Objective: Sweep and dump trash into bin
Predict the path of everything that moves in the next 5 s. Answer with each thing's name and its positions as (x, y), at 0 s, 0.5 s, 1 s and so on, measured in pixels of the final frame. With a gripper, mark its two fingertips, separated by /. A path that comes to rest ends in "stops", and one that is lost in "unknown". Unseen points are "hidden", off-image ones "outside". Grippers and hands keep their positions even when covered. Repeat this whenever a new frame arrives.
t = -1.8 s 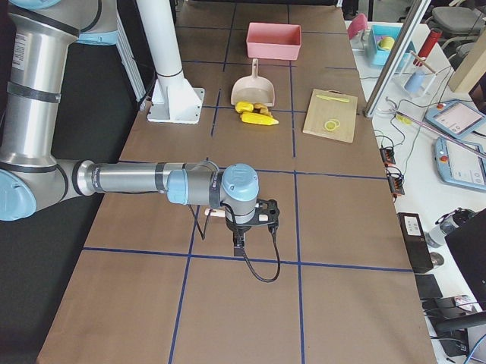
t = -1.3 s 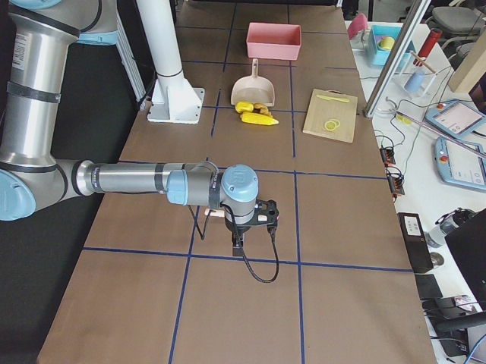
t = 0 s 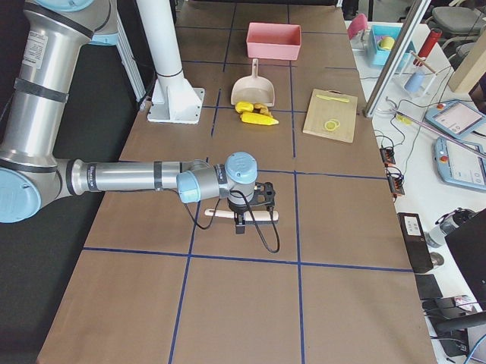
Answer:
beige hand brush: (246, 217) (246, 217) (246, 217) (246, 217) (247, 202) (248, 187) (249, 171) (251, 154) (253, 140) stops
robot's left gripper: outside outside outside outside (277, 2)/(269, 7) (275, 24)/(264, 27) (265, 48)/(250, 48) (264, 59)/(249, 58) (264, 66)/(249, 64) (260, 71)/(245, 70) (257, 73)/(244, 72)
robot's right gripper: (238, 206)/(239, 229) (233, 200)/(233, 222) (230, 201)/(230, 221) (227, 205)/(226, 223) (225, 212)/(225, 218) (228, 194)/(228, 199) (229, 173)/(230, 179) (233, 154)/(234, 158) (233, 140)/(234, 144) stops

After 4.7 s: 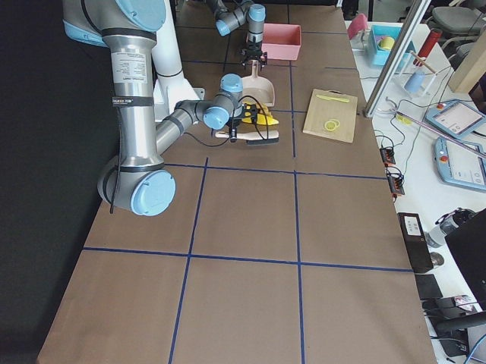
beige hand brush: (251, 137) (251, 137) (251, 136) (249, 135) (247, 134) (245, 131) (243, 128) (243, 127) (243, 126) (244, 123) (243, 119)
robot's left gripper: (258, 73)/(244, 71) (256, 74)/(246, 73) (254, 74)/(248, 73) (255, 73)/(250, 73) (258, 73)/(253, 73) (259, 73)/(253, 73) (259, 73)/(254, 73) (261, 72)/(256, 73) (262, 72)/(257, 72) (261, 73)/(256, 74) (258, 76)/(253, 77)
robot's right gripper: (233, 138)/(233, 142) (232, 138)/(233, 142) (232, 138)/(233, 142) (231, 138)/(231, 142) (229, 134)/(229, 138) (226, 129)/(226, 134) (224, 126)/(224, 130) (224, 126)/(223, 130) (225, 125)/(225, 129) (226, 122)/(225, 126) (225, 118)/(225, 122)

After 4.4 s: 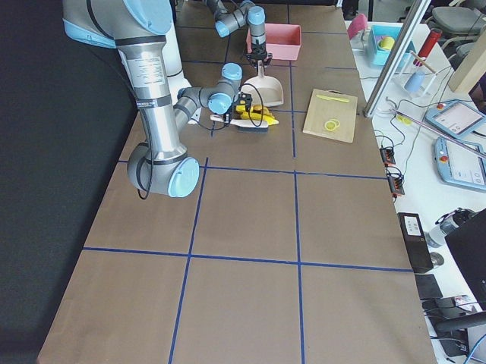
beige hand brush: (244, 124) (243, 120) (242, 115) (243, 112) (243, 108) (244, 104) (245, 100) (248, 107) (253, 120) (258, 140) (258, 152)
beige dustpan: (261, 89) (260, 91) (259, 93) (259, 94) (258, 95) (258, 96) (258, 96) (263, 92) (273, 77) (286, 53) (286, 34)
yellow toy corn cob: (260, 118) (259, 114) (259, 110) (259, 106) (258, 101) (258, 97) (259, 96) (263, 95) (271, 81) (282, 55) (283, 36)
yellow toy potato: (244, 107) (245, 104) (246, 101) (248, 99) (249, 97) (251, 95) (253, 93) (255, 91) (262, 76) (274, 50) (276, 31)
tan toy ginger root: (264, 111) (266, 112) (269, 113) (270, 111) (271, 108) (271, 105) (271, 102) (276, 98) (286, 83) (299, 56) (299, 36)
robot's left gripper: (262, 73)/(256, 73) (259, 76)/(253, 76) (257, 78)/(252, 79) (255, 80)/(250, 81) (256, 80)/(251, 81) (255, 81)/(250, 82) (255, 81)/(250, 82) (257, 81)/(251, 81) (264, 69)/(258, 70) (273, 40)/(268, 40) (276, 11)/(271, 12)
robot's right gripper: (226, 122)/(226, 126) (225, 118)/(225, 122) (225, 114)/(225, 118) (224, 109)/(224, 113) (226, 107)/(226, 111) (227, 102)/(226, 105) (226, 97)/(226, 101) (228, 99)/(227, 103) (233, 115)/(232, 120) (237, 140)/(237, 145) (236, 160)/(236, 166)

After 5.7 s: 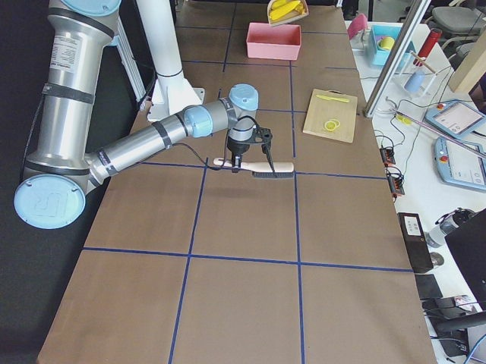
beige dustpan: (287, 8) (285, 8) (283, 8) (282, 10) (278, 21) (271, 42) (264, 64) (259, 80) (258, 85) stops
yellow toy corn cob: (285, 10) (276, 23) (267, 35) (261, 42) stops
yellow toy potato: (279, 4) (275, 16) (272, 28) (275, 37) (280, 41) stops
robot's left gripper: outside outside outside outside outside (279, 21)/(274, 22) (262, 53)/(257, 54) (260, 65)/(254, 65) (260, 68)/(255, 68) stops

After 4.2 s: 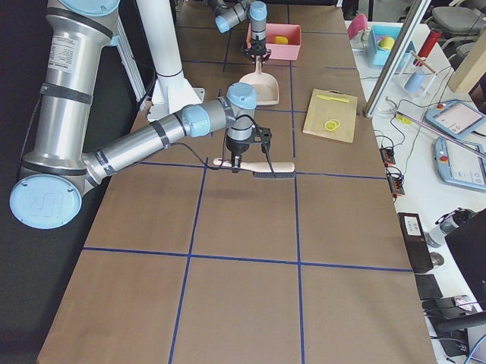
beige hand brush: (259, 168) (257, 170) (256, 173) (253, 180) (249, 200) (251, 209) (254, 214) (252, 215) stops
robot's left gripper: (259, 69)/(254, 69) (259, 70)/(253, 70) (264, 66)/(252, 66) (279, 45)/(263, 48) (290, 21)/(277, 26) (290, 12)/(280, 18) stops
robot's right gripper: (235, 167)/(235, 172) (235, 167)/(235, 172) (235, 168)/(234, 174) (228, 176)/(228, 182) (225, 198)/(225, 204) (229, 208)/(229, 214) (232, 213)/(232, 219) (231, 214)/(230, 220) (229, 214)/(229, 220) (229, 213)/(229, 220) (232, 202)/(232, 223)

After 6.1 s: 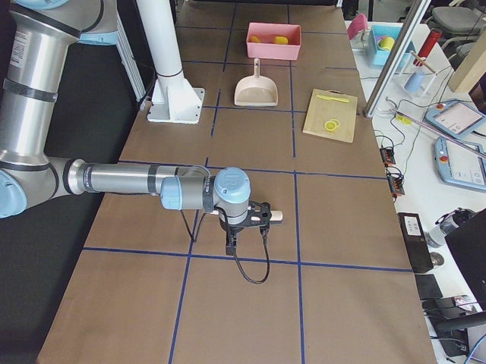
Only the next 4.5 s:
robot's left gripper: outside outside/(270, 2) outside/(264, 1) outside stops
robot's right gripper: (235, 223)/(233, 249) (231, 232)/(228, 260) (232, 234)/(229, 262) (234, 234)/(231, 262) stops

